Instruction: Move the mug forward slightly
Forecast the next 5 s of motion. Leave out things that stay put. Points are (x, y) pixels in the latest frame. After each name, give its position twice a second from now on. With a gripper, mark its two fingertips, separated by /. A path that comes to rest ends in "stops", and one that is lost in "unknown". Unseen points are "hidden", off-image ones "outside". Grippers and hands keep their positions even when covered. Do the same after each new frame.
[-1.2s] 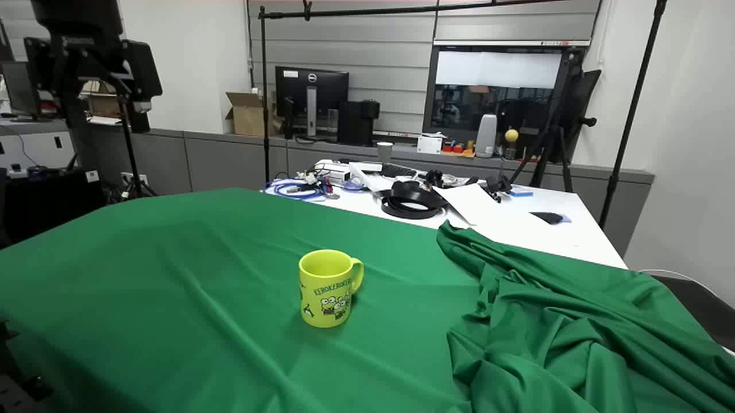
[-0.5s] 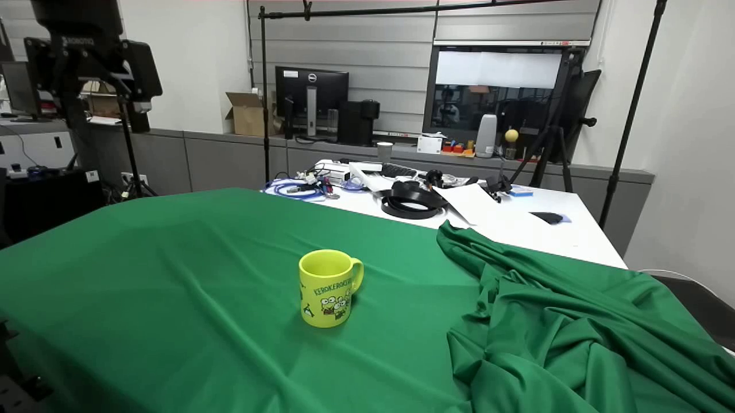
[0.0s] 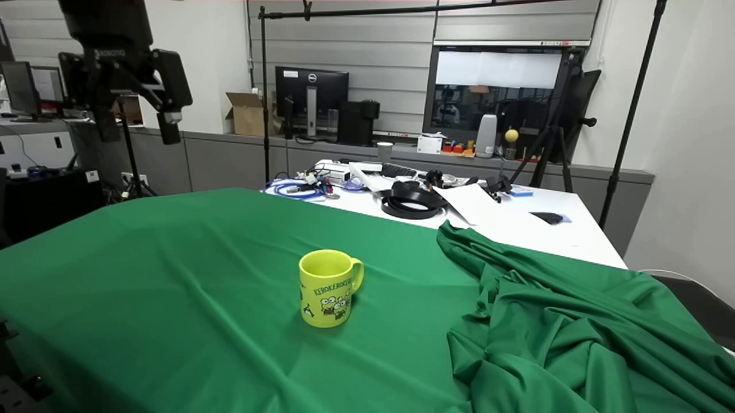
yellow-green mug: (328, 288) (328, 288) (328, 288) (328, 288) (328, 288) (328, 288) (329, 288) (332, 286) (335, 281) (338, 273) (338, 265)
black robot gripper: (110, 140)/(172, 142) (167, 143)/(226, 142) (224, 146)/(280, 142) (284, 185)/(343, 193) (303, 216)/(359, 225) (299, 230)/(352, 239) (291, 239)/(342, 249) (292, 249)/(337, 258) (300, 254)/(329, 260) (311, 256)/(320, 255) (313, 248)/(322, 248)

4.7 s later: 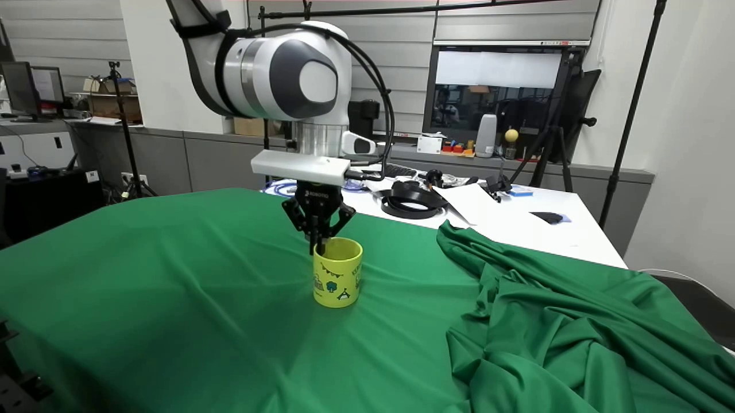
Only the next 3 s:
yellow-green mug: (338, 272) (339, 259) (347, 227) (331, 222) (312, 236) (307, 239) (307, 239)
black robot gripper: (311, 255)/(320, 255) (314, 243)/(323, 243) (323, 213)/(331, 212) (308, 209)/(316, 209) (292, 223)/(299, 221) (279, 222)/(300, 222) (271, 215)/(310, 217)

